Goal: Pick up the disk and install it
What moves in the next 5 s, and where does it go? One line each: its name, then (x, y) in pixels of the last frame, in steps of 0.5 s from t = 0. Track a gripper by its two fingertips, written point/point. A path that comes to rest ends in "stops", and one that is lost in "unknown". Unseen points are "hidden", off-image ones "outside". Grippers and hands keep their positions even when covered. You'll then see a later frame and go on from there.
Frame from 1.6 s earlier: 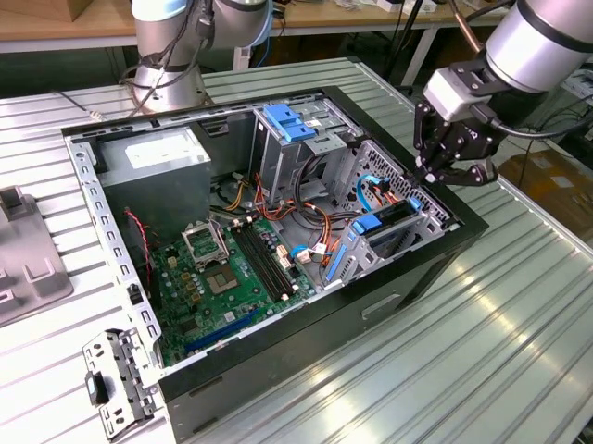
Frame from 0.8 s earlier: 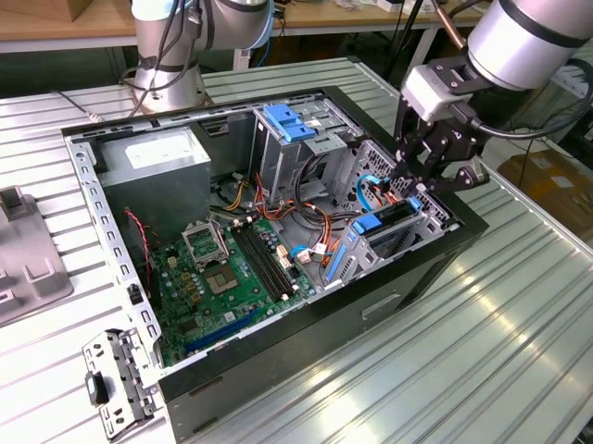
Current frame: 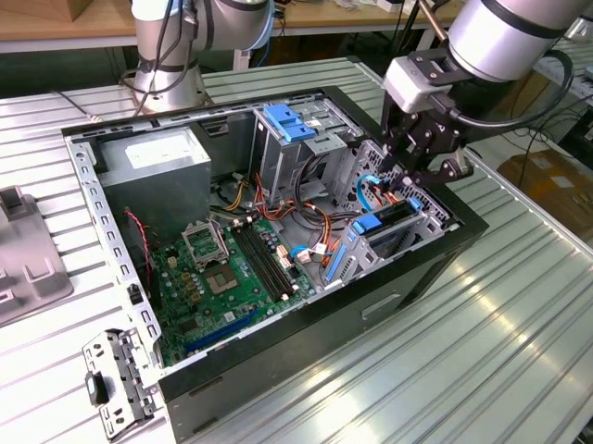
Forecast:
gripper: (393, 167)/(404, 183) (390, 168)/(401, 184) (388, 171)/(400, 187) (389, 175)/(400, 191) (389, 175)/(400, 191) (392, 179)/(397, 187) (393, 181)/(396, 185) (393, 181)/(396, 185) (393, 183)/(396, 187) (393, 186)/(396, 190) (393, 189)/(396, 193)

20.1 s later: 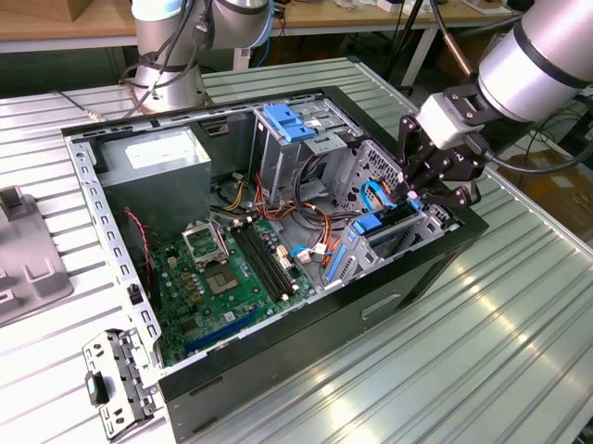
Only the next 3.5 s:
gripper: (407, 192)/(407, 192) (403, 198)/(403, 199) (402, 202)/(403, 202) (404, 200)/(404, 201) (408, 196)/(408, 196) (416, 191)/(416, 191) (422, 188)/(422, 188) (432, 182)/(432, 183)

